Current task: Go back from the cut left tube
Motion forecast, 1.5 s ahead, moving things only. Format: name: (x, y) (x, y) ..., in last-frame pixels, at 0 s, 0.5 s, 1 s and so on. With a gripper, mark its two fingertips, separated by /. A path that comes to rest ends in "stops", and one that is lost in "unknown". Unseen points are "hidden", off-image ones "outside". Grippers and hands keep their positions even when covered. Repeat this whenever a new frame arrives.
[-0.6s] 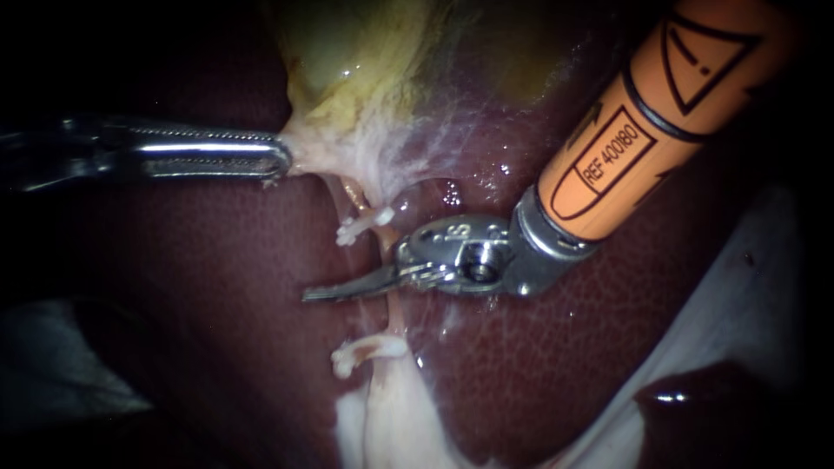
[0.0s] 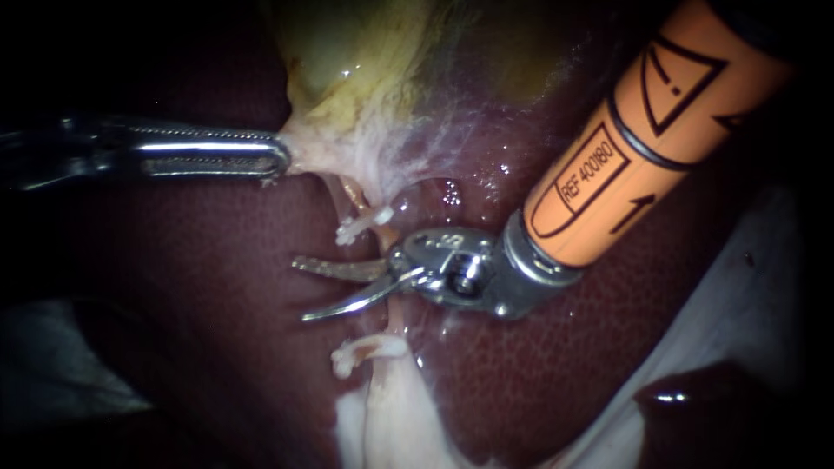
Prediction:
left gripper: (291, 159)/(287, 143) (289, 158)/(285, 143) (297, 162)/(293, 146) (306, 168)/(302, 152)
right gripper: (292, 263)/(302, 319) (427, 255)/(429, 321) (508, 236)/(505, 310) (534, 225)/(533, 301)

